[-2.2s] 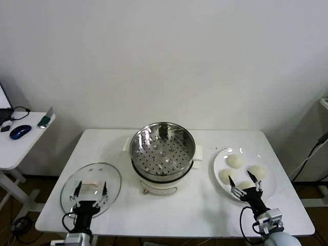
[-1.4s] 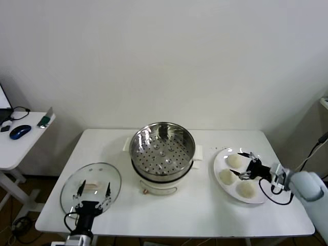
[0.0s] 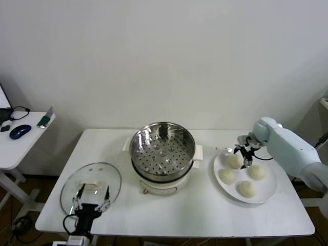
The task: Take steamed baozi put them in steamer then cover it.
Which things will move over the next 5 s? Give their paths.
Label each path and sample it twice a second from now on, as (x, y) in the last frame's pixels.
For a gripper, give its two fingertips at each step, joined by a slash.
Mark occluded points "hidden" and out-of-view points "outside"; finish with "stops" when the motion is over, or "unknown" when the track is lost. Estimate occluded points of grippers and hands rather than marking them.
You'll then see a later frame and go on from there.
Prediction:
white baozi: (235, 161) (234, 161) (234, 160) (224, 137) (193, 119) (178, 124) (168, 135) (162, 141) stops
robot's left gripper: (85, 184)/(108, 186) (83, 186)/(106, 189) (82, 189)/(105, 191) (80, 192)/(104, 194) (81, 195)/(104, 197) (79, 196)/(103, 198) (77, 197)/(101, 199) (77, 198)/(101, 200) (78, 198)/(102, 200) (76, 198)/(100, 200) (73, 200)/(98, 202)
robot's right gripper: (235, 154)/(242, 169) (235, 155)/(241, 169) (235, 152)/(241, 164) (217, 125)/(227, 135) (178, 113)/(193, 118) (157, 128)/(173, 128) (156, 138)/(171, 138) (156, 138)/(174, 137) (166, 119)/(184, 123) (206, 118)/(218, 133) (228, 150)/(235, 166)

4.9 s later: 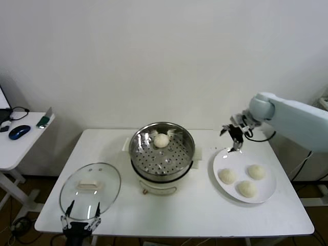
white baozi: (228, 176) (228, 176) (228, 176) (227, 176) (227, 168) (206, 144) (179, 117) (155, 135) (149, 150) (147, 154) (148, 155)
robot's left gripper: (74, 200)/(98, 202) (74, 202)/(98, 203) (74, 203)/(98, 205) (74, 204)/(98, 206) (73, 205)/(98, 206) (77, 205)/(101, 207) (81, 205)/(105, 208) stops
robot's right gripper: (226, 144)/(233, 161) (229, 164)/(234, 181) (230, 168)/(235, 184) (228, 170)/(232, 183) (228, 160)/(232, 173) (213, 119)/(215, 132) (174, 114)/(176, 128) (155, 133)/(157, 146) (150, 146)/(152, 159) (150, 145)/(153, 162) (169, 132)/(174, 149)

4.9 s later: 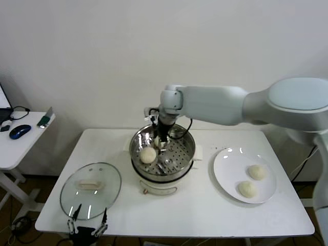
white baozi: (248, 189) (248, 189) (248, 189) (247, 189) (247, 189) (247, 189) (241, 167) (216, 132) (197, 145) (177, 157) (165, 165)
robot's left gripper: (81, 204)/(105, 207) (77, 206)/(102, 208) (73, 206)/(98, 208) (72, 207)/(97, 209) (71, 208)/(96, 210) (70, 209)/(96, 211) (72, 210)/(97, 211) (76, 210)/(101, 212) (76, 212)/(101, 214) stops
robot's right gripper: (162, 135)/(166, 152) (200, 137)/(206, 155) (232, 162)/(239, 180) (244, 179)/(252, 197) (245, 180)/(253, 198) (246, 181)/(253, 196) (235, 156)/(246, 168) (205, 128)/(221, 133) (170, 139)/(187, 138) (159, 161)/(176, 157) (159, 167)/(177, 163)

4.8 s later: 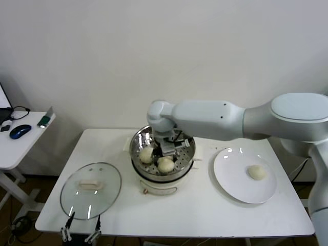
white baozi: (257, 172) (257, 172) (257, 172) (257, 172) (257, 172) (257, 172) (257, 172) (246, 156) (232, 142) (206, 139) (180, 136)
robot's left gripper: (74, 212)/(99, 214) (75, 211)/(99, 214) (78, 211)/(102, 214) (81, 210)/(105, 214) (78, 212)/(102, 215) (77, 212)/(101, 215) (78, 212)/(102, 216) (78, 214)/(102, 217) (83, 213)/(107, 217) (89, 211)/(113, 215) (90, 211)/(114, 215)
robot's right gripper: (160, 166)/(176, 163) (156, 163)/(176, 160) (174, 134)/(193, 140) (218, 129)/(227, 145) (250, 151)/(258, 167) (258, 163)/(265, 179) (257, 166)/(263, 181) (254, 162)/(258, 175) (228, 128)/(230, 141) (194, 115)/(196, 128) (178, 129)/(181, 142)

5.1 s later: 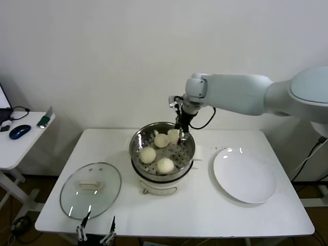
white baozi: (175, 136) (177, 143) (179, 150) stops
robot's left gripper: (90, 211)/(114, 215) (91, 212)/(114, 216) (91, 212)/(114, 216) (90, 210)/(114, 215) (88, 204)/(112, 209) (83, 194)/(107, 198) (74, 182)/(97, 187) (84, 173)/(96, 185) (86, 176)/(90, 189) (88, 169)/(90, 181) (88, 166)/(91, 177)
robot's right gripper: (178, 132)/(181, 145) (181, 142)/(184, 155) (181, 139)/(185, 155) (184, 124)/(186, 141) (193, 111)/(192, 129) (203, 109)/(194, 125) (220, 117)/(206, 129) (244, 135)/(227, 142) (254, 148)/(236, 153) (260, 154)/(242, 159) (259, 157)/(241, 162)

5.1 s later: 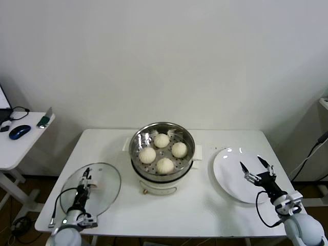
glass lid: (91, 191) (86, 190) (80, 183) (70, 160) (102, 147) (134, 147) (156, 145) (161, 148) stops
robot's left gripper: (88, 167)/(90, 176) (87, 171)/(88, 173) (81, 163)/(82, 165) (68, 139)/(69, 140) (96, 124)/(97, 126) (130, 124)/(130, 126) (155, 123)/(156, 124) (159, 126)/(159, 127) (162, 126)/(162, 128) stops
robot's right gripper: (259, 157)/(241, 162) (259, 158)/(241, 163) (258, 155)/(240, 161) (254, 153)/(237, 159) (252, 153)/(235, 159) (253, 155)/(236, 161) stops

